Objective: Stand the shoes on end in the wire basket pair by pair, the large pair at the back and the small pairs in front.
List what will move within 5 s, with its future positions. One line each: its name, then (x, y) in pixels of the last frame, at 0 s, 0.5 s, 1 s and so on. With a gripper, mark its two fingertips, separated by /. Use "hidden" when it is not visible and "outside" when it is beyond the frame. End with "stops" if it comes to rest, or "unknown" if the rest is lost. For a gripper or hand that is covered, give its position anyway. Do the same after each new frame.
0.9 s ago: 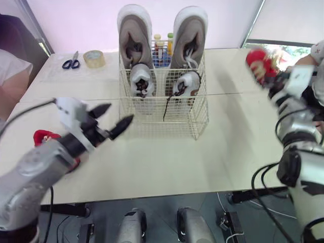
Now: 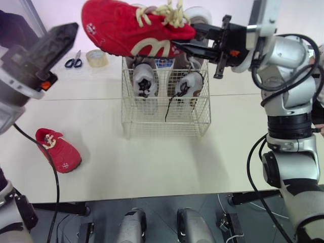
small red shoe: (137, 29) (128, 48) (98, 25) (110, 20) (132, 23) (155, 32) (199, 66) (194, 99) (189, 108) (195, 109) (195, 109)
left gripper: (71, 25)/(78, 24) (90, 41)/(98, 38) (64, 24)/(69, 18) (80, 26)/(84, 20) (106, 36)/(110, 31) (122, 59)/(130, 57) (128, 106)/(144, 111) (128, 121)/(142, 127) (117, 120)/(133, 125) (84, 105)/(105, 106) (28, 105)/(41, 103)
right gripper: (181, 26)/(171, 42) (174, 42)/(164, 58) (193, 29)/(186, 37) (181, 13)/(174, 15) (167, 0)/(160, 1) (186, 7)/(179, 13) (216, 41)/(209, 52) (203, 78)/(197, 88) (197, 80)/(194, 100) (206, 56)/(211, 81) (183, 94)/(193, 124)

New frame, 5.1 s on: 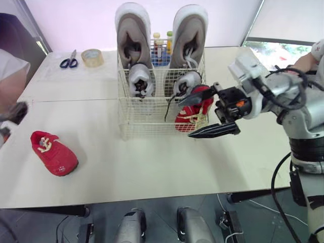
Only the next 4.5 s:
small red shoe: (54, 153) (55, 154) (50, 155) (33, 120) (59, 91) (119, 83) (130, 86) (131, 92) (136, 102) (139, 109)
left gripper: (15, 105)/(26, 103) (23, 142)/(28, 144) (37, 142)/(46, 147) (18, 110)/(31, 115) (43, 79)/(55, 83) (104, 62)/(114, 64) (115, 67)/(124, 69) (116, 77)/(124, 81) (119, 90)/(129, 95) (105, 101)/(131, 108)
right gripper: (177, 105)/(188, 136) (173, 107)/(185, 138) (174, 105)/(181, 136) (177, 100)/(183, 130) (184, 93)/(187, 120) (193, 85)/(193, 110) (193, 82)/(193, 107) (191, 80)/(191, 105) (190, 79)/(189, 105) (190, 84)/(190, 108)

